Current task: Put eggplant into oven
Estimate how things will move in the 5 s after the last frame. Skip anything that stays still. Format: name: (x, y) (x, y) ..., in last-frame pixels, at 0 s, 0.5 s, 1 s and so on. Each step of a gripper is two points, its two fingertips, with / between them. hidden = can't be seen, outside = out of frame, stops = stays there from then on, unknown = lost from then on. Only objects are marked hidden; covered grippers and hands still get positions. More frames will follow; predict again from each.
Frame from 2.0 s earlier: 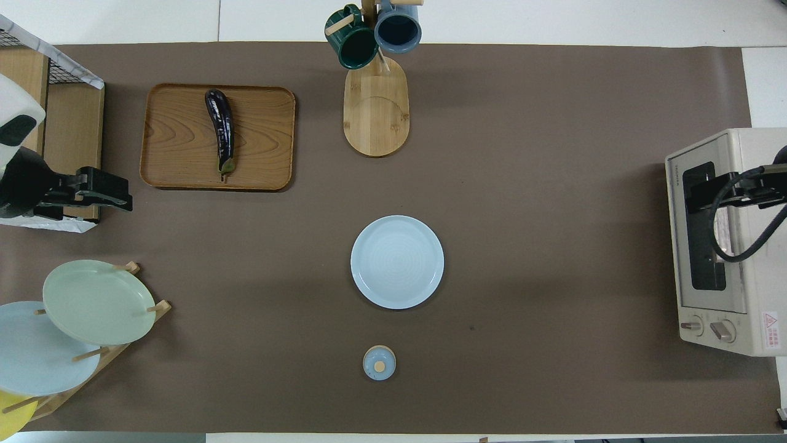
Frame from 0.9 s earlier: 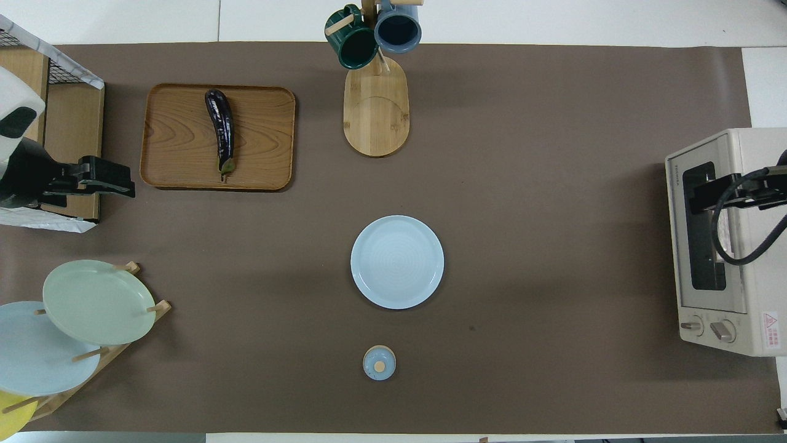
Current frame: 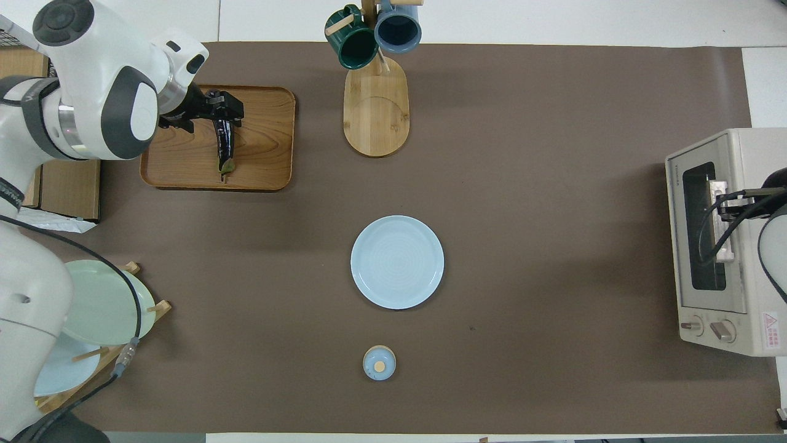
purple eggplant: (221, 132) (221, 132) (221, 132) (221, 132) (213, 123) (215, 135) (336, 236) (382, 267) (390, 269) (391, 262) (391, 262)
oven door with glass window: (706, 225) (706, 225) (700, 226) (687, 226) (649, 229) (641, 230) stops
robot's left gripper: (233, 120)/(189, 126) (239, 108)/(198, 114) (241, 116)/(201, 119) (238, 121)/(213, 123) (225, 110)/(208, 113) (262, 147)/(242, 154) (363, 225)/(343, 228) (397, 253)/(379, 255) (402, 254)/(384, 255) (413, 246)/(373, 248) (355, 202)/(307, 208)
robot's right gripper: (728, 214)/(727, 214) (725, 216)/(724, 216) (711, 218)/(711, 218) (664, 216)/(663, 216) (605, 217)/(604, 217) (589, 220)/(589, 220) (568, 214)/(568, 214) (573, 202)/(548, 205) (587, 204)/(542, 209) (588, 206)/(543, 211) (576, 197)/(529, 205)

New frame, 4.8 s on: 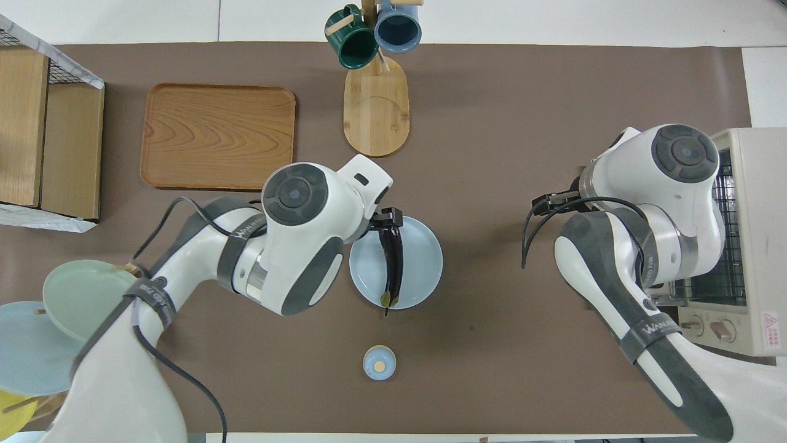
purple eggplant: (391, 262) (391, 262) (391, 262) (391, 262) (391, 262) (408, 252) (416, 247) hidden hidden (688, 211) (695, 213)
light blue plate: (397, 262) (397, 262) (397, 262) (397, 262) (397, 262) (408, 254) (413, 251) hidden hidden (689, 219) (695, 220)
robot's left gripper: (385, 219)/(339, 224) (273, 179)/(223, 184) (160, 178)/(102, 182) (140, 205)/(78, 207) (125, 194)/(60, 197) stops
robot's right gripper: (588, 202)/(542, 209) (516, 194)/(467, 203) (379, 227)/(331, 234) (358, 246)/(316, 253) (357, 256)/(342, 259) (357, 261)/(356, 261) (420, 226)/(419, 227) (570, 211)/(569, 211) (640, 237)/(639, 238) (653, 239)/(651, 240) (666, 241)/(654, 246)

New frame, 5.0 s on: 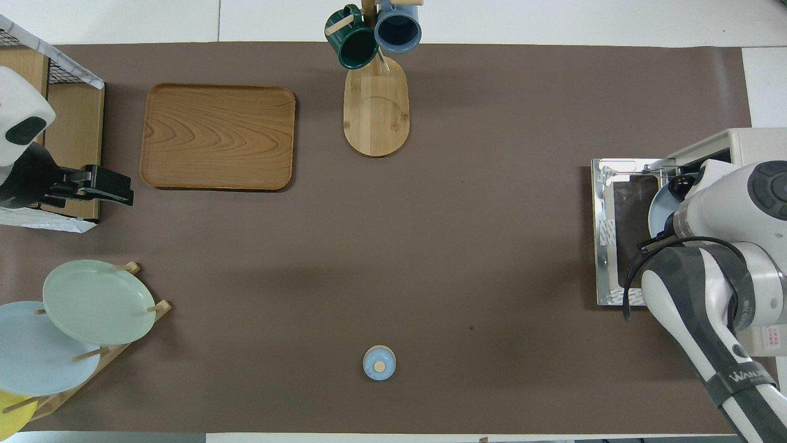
purple eggplant: (695, 213) hidden (721, 219) (721, 219) (721, 219) (721, 219) (721, 219) hidden hidden hidden hidden
light blue plate: (695, 220) hidden (712, 221) stops
oven door with glass window: (637, 231) (637, 231) (637, 231) (637, 231) (637, 231) (640, 231) (646, 230) (677, 227) (704, 225) stops
robot's right gripper: (666, 241)/(655, 245) (651, 233)/(630, 241) (571, 225)/(571, 225) (579, 233)/(579, 233) (588, 236)/(587, 236) (590, 235)/(590, 236) (614, 222)/(613, 222) (692, 216)/(692, 216) (716, 218)/(716, 218) (736, 219)/(719, 225) (752, 202)/(691, 215)

